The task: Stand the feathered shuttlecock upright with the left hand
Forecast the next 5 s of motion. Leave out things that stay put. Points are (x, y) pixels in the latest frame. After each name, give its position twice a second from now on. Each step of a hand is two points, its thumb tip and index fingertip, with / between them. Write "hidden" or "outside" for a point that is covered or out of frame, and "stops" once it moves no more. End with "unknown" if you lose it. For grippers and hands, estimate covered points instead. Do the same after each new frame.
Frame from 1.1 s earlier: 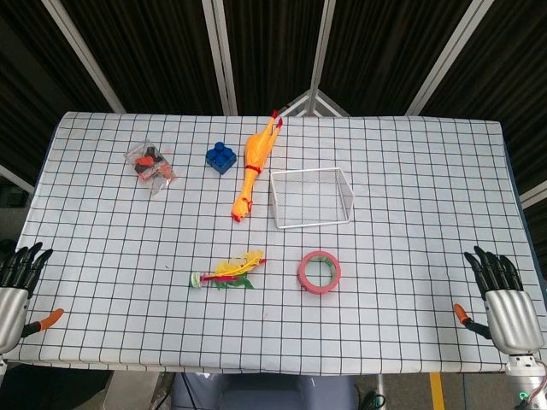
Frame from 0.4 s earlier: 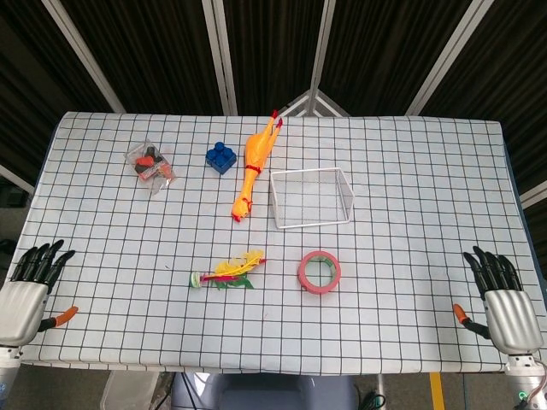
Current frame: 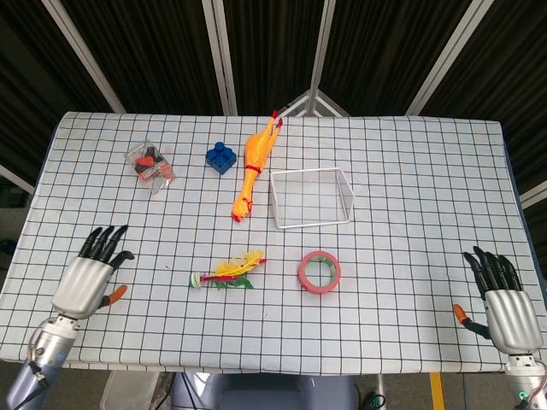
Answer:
colorful feathered shuttlecock: (227, 272) (227, 272) (227, 272) (227, 272) (228, 272) (229, 272) (223, 265) (212, 265) (204, 264) (196, 259) (194, 259)
left robot hand: (126, 287)/(132, 257) (202, 288)/(208, 271) (225, 284)/(229, 272) (229, 283)/(232, 274) (228, 283)/(230, 275) (223, 279)/(224, 271) (211, 268)/(212, 264) (201, 266)/(201, 262) (193, 274)/(195, 253) (161, 285)/(162, 233) (123, 289)/(121, 230)

